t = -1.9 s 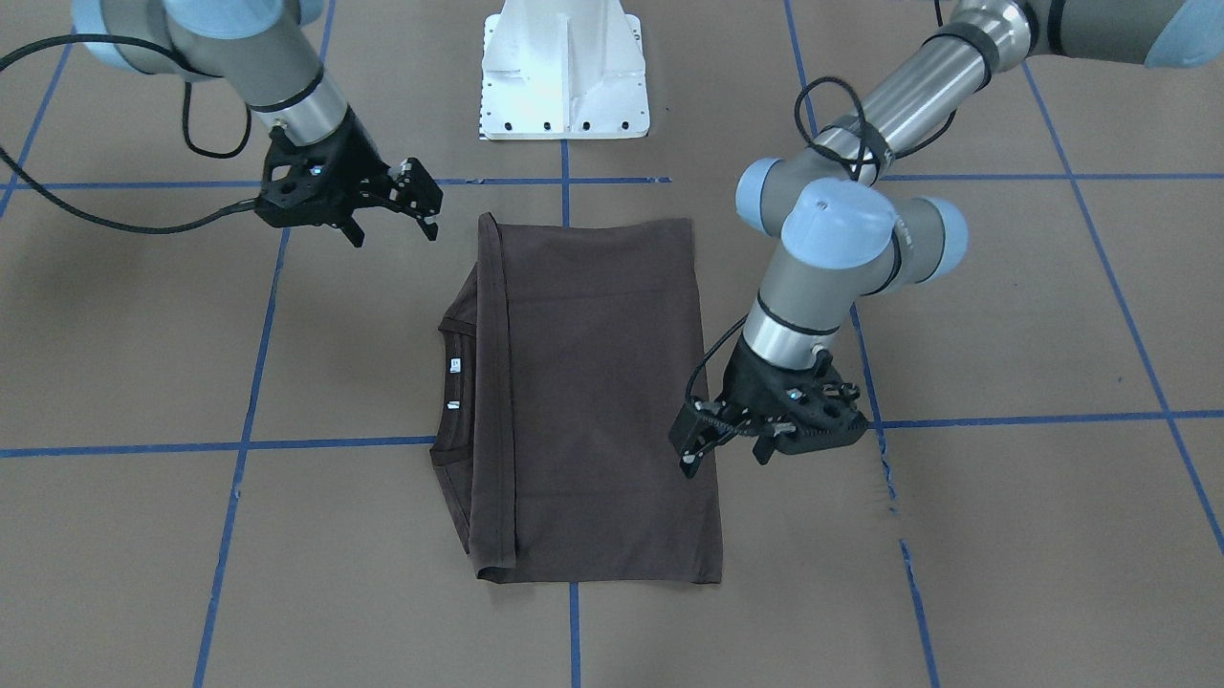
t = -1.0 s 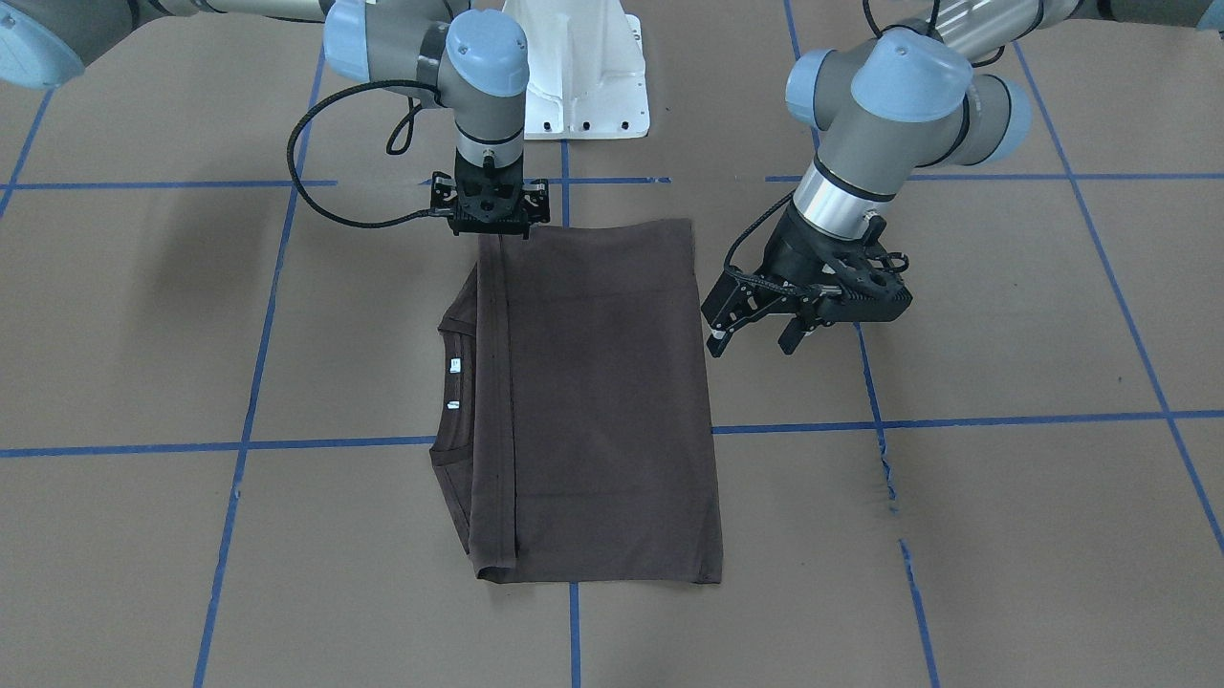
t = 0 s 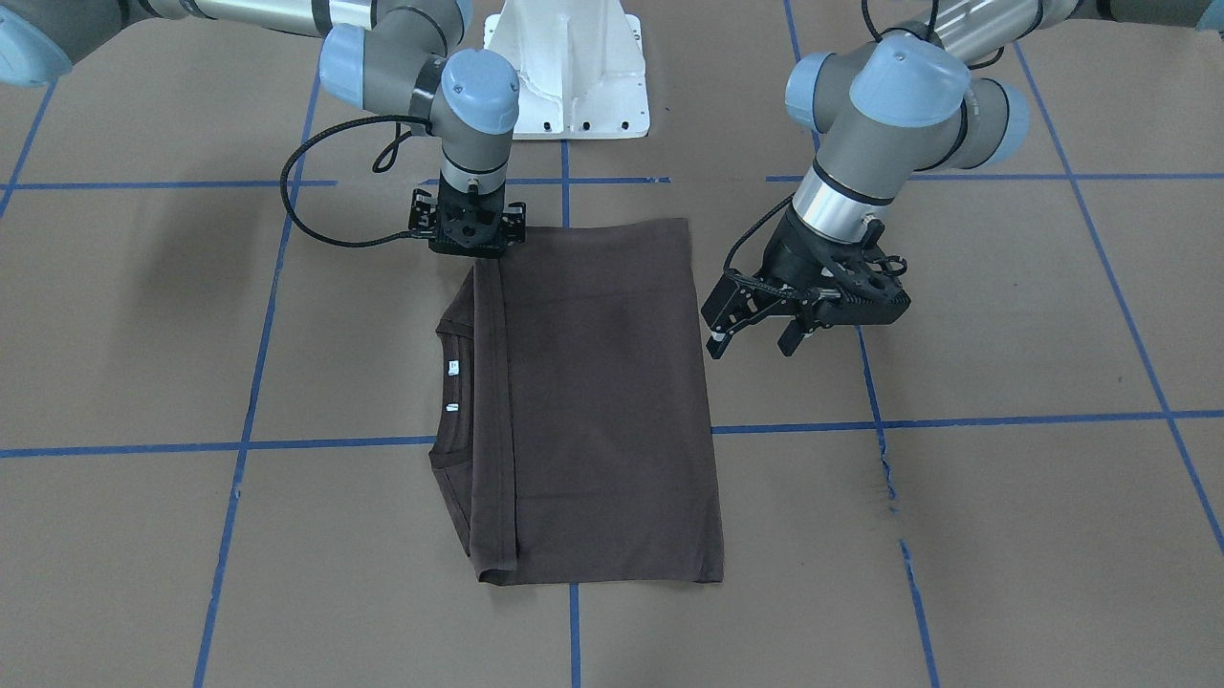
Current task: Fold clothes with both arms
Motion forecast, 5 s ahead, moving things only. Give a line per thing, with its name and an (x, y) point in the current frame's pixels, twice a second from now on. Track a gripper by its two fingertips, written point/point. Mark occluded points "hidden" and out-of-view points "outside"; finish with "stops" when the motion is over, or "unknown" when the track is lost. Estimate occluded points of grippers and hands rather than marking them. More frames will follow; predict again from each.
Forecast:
robot's right gripper: (497, 252)/(435, 245) (490, 254)/(428, 246) (470, 262)/(407, 254) (423, 267)/(359, 256) (432, 287)/(363, 281) (489, 357)/(419, 353) (490, 379)/(422, 375) (443, 408)/(372, 403) (394, 435)/(318, 432) (448, 442)/(371, 445) (496, 496)/(419, 502)

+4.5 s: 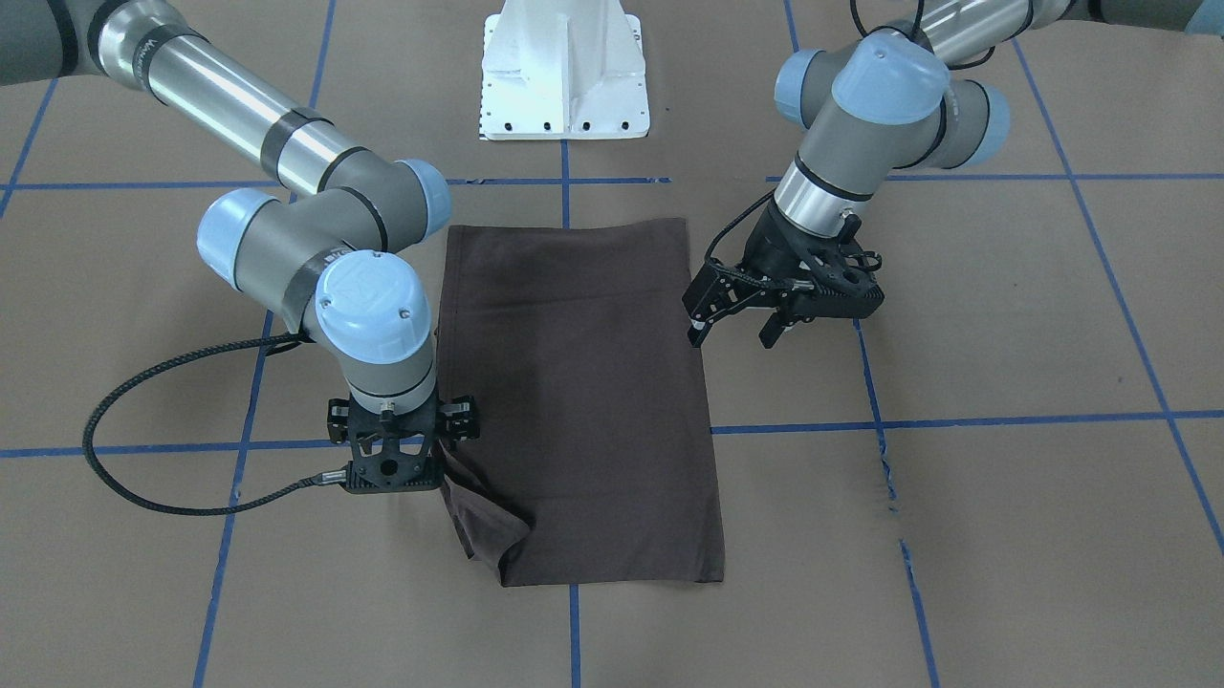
dark brown T-shirt: (578, 401) (578, 401) (578, 401) (563, 420) (535, 456) (524, 470) stops
robot's left gripper: (761, 345)/(695, 343) (780, 350)/(712, 346) (803, 353)/(736, 349) (803, 352)/(736, 347) (799, 350)/(731, 345) (798, 346)/(730, 341) (769, 330)/(704, 325) (670, 282)/(616, 292) (664, 285)/(614, 299) (674, 284)/(624, 299) (663, 275)/(615, 289)
robot's right gripper: (452, 445)/(375, 449) (499, 499)/(422, 506) (532, 505)/(457, 513) (514, 529)/(438, 536) (409, 606)/(322, 611) (363, 626)/(269, 637) (398, 575)/(309, 588) (422, 470)/(343, 475) (432, 446)/(357, 444) stops

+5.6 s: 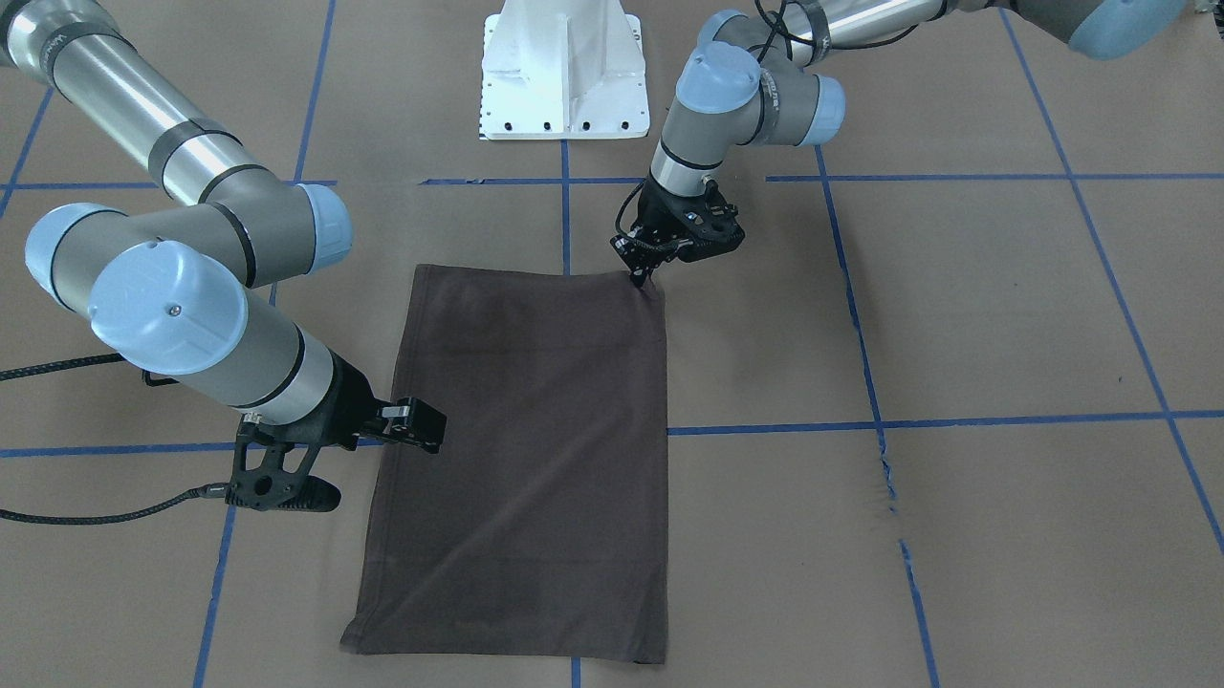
dark brown T-shirt: (524, 470) (525, 466) (526, 462) (526, 459) (527, 457) (528, 454) (528, 453) (529, 452) (530, 451) (532, 445) (533, 439)
robot's left gripper: (639, 282)/(632, 284) (626, 268)/(624, 268) (623, 260)/(621, 260) (626, 256)/(625, 256) (624, 254)/(622, 254) (621, 250)/(619, 251) (620, 249)/(618, 249) (621, 249)/(620, 249) (623, 249)/(621, 250) (622, 249)/(621, 249) (621, 240)/(619, 240)
robot's right gripper: (435, 445)/(359, 443) (428, 413)/(355, 410) (449, 313)/(391, 296) (468, 289)/(416, 264) (470, 281)/(418, 257) (463, 289)/(411, 264) (459, 294)/(409, 268) (458, 293)/(418, 272) (464, 290)/(433, 275) (463, 287)/(460, 286) (471, 283)/(467, 282)

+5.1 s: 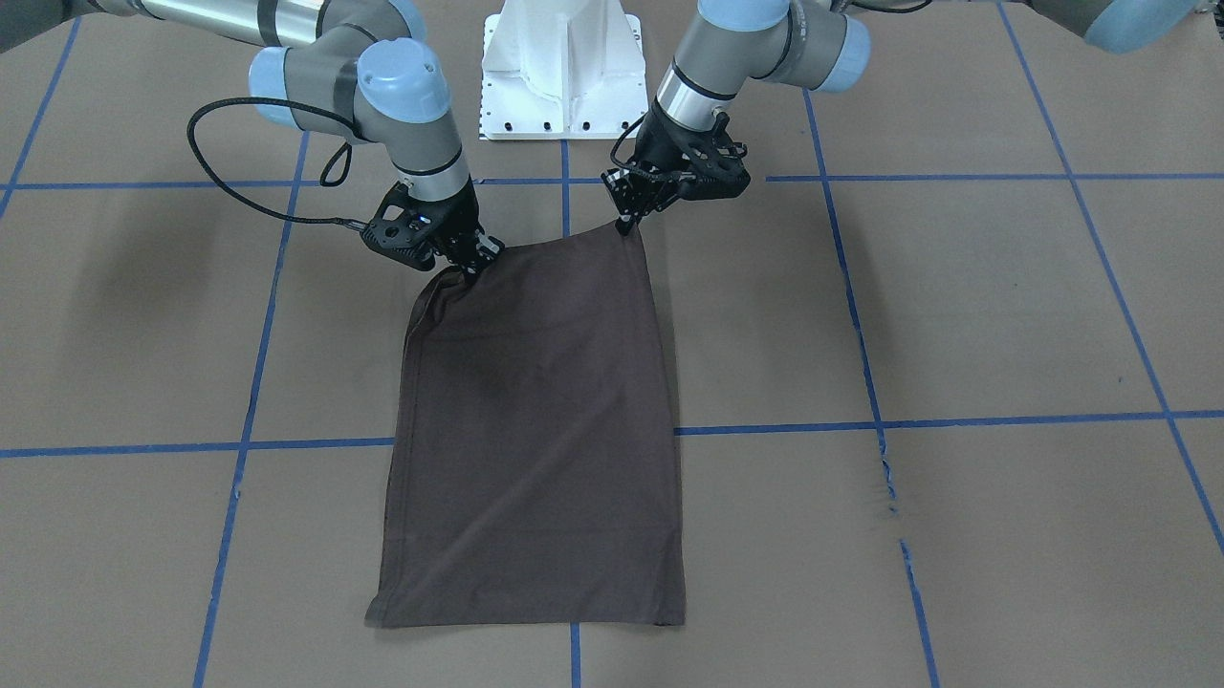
dark brown T-shirt: (534, 438) (544, 423) (564, 400) (583, 377) stops
robot's left gripper: (621, 233)/(619, 233) (608, 132)/(606, 132) (623, 104)/(622, 104) (643, 182)/(641, 182) (709, 372)/(700, 375) (816, 452)/(751, 469) (823, 429)/(753, 440) (854, 388)/(783, 390) (863, 385)/(792, 386) stops
robot's right gripper: (472, 278)/(469, 277) (488, 198)/(485, 197) (494, 192)/(490, 192) (511, 275)/(508, 275) (525, 390)/(519, 388) (510, 500)/(447, 486) (472, 495)/(392, 481) (489, 463)/(413, 445) (532, 442)/(468, 411) (547, 438)/(495, 408) (534, 443)/(510, 429)

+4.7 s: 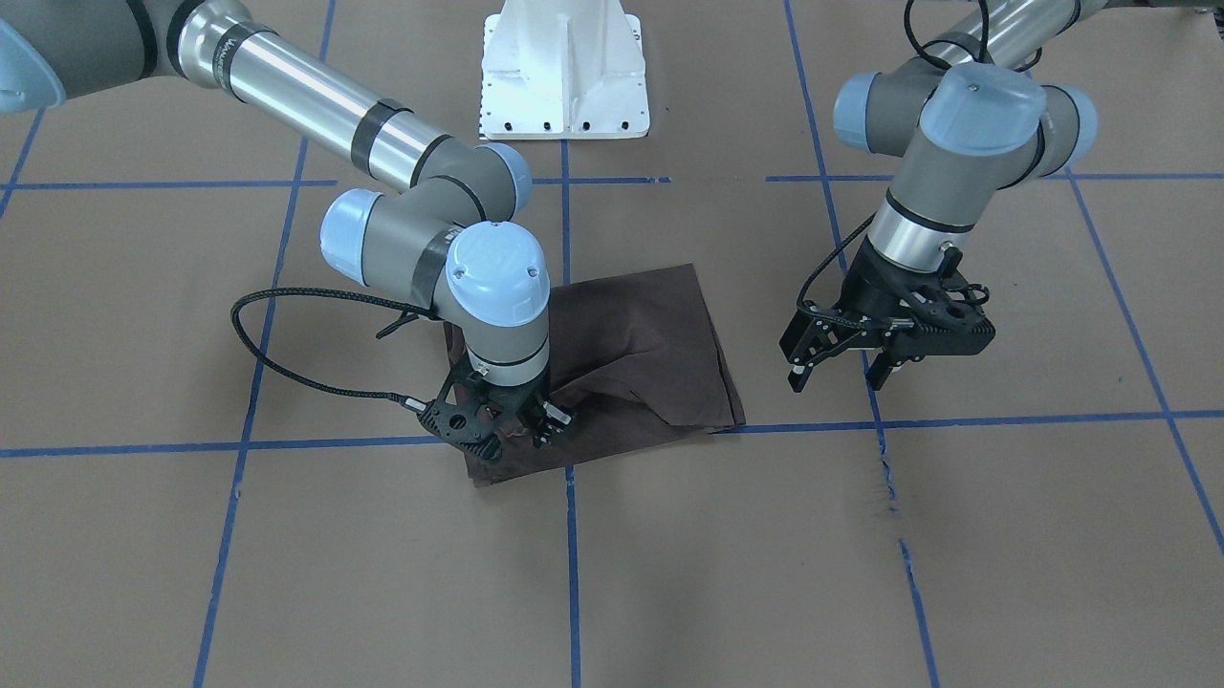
dark brown T-shirt: (589, 369) (589, 369) (589, 369) (589, 369) (589, 369) (589, 369) (589, 370) (588, 372) (580, 381) (572, 389) (572, 390)
robot's left gripper: (867, 386)/(796, 387) (867, 386)/(796, 387) (868, 386)/(797, 388) (871, 387)/(800, 389) (871, 387)/(800, 389) (871, 387)/(799, 388) (870, 386)/(799, 388) (871, 386)/(800, 388) (871, 386)/(800, 388) (905, 397)/(831, 398) (1107, 407)/(1018, 397)
robot's right gripper: (546, 443)/(497, 415) (530, 442)/(514, 433) (512, 449)/(509, 448) (488, 464)/(488, 464) (530, 457)/(495, 431) (552, 441)/(499, 400) (521, 442)/(507, 431) (506, 448)/(505, 448) (484, 464)/(480, 460) (370, 550)/(323, 517) (42, 565)/outside

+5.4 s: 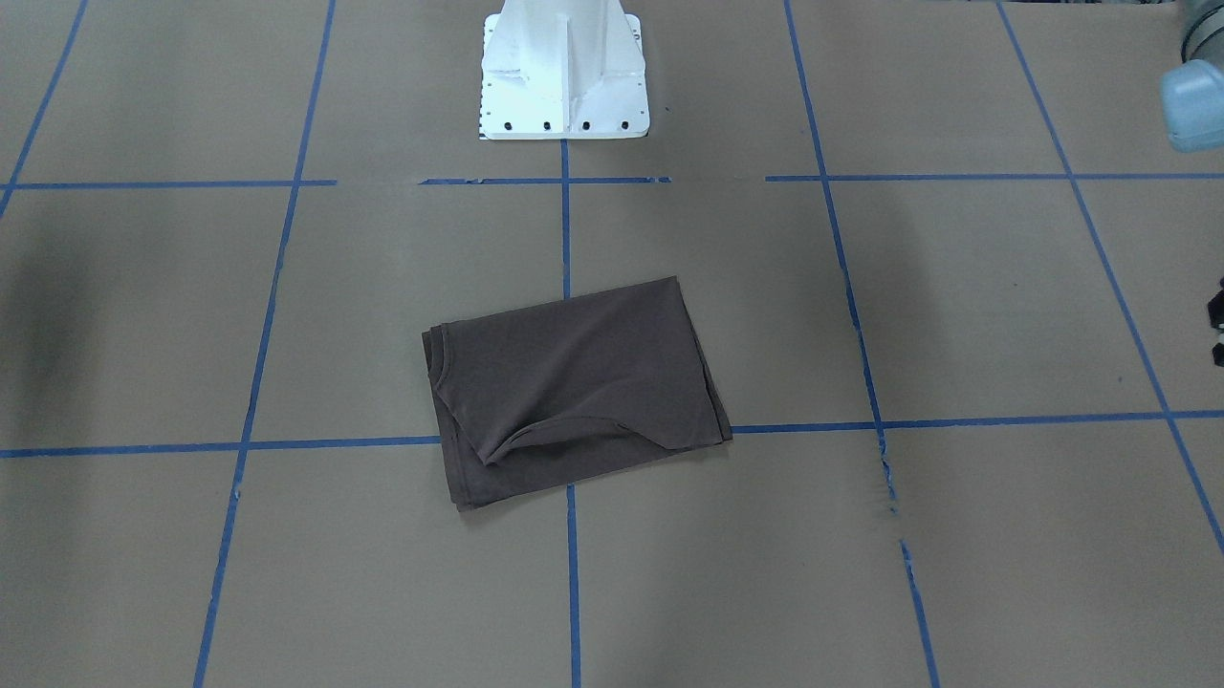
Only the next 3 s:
robot's left gripper: outside/(1203, 363) outside outside outside outside stops

